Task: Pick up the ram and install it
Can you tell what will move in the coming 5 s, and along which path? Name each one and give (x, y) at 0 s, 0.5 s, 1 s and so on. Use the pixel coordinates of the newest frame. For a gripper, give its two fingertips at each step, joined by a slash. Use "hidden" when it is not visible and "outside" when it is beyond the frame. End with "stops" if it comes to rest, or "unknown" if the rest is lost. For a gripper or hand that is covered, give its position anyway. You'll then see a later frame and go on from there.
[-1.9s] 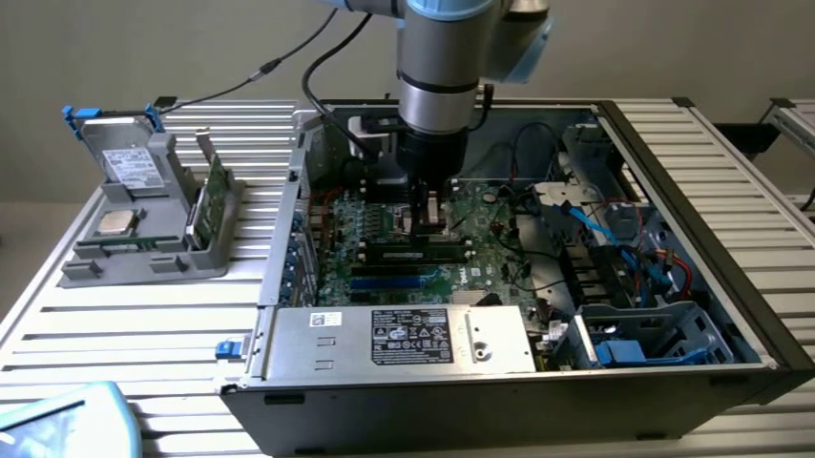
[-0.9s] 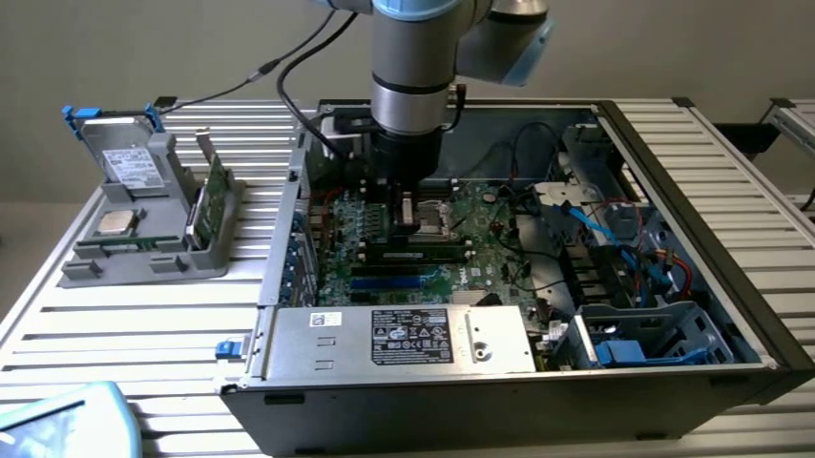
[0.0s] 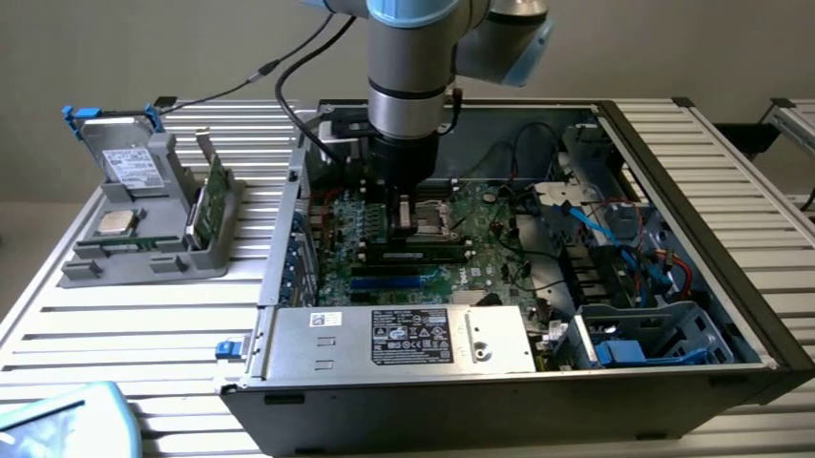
gripper: (396, 244)/(396, 244) (395, 245)/(395, 245) (394, 245)/(394, 245) (397, 242)/(397, 242) (407, 240)/(407, 240) (412, 238)/(412, 238) stops

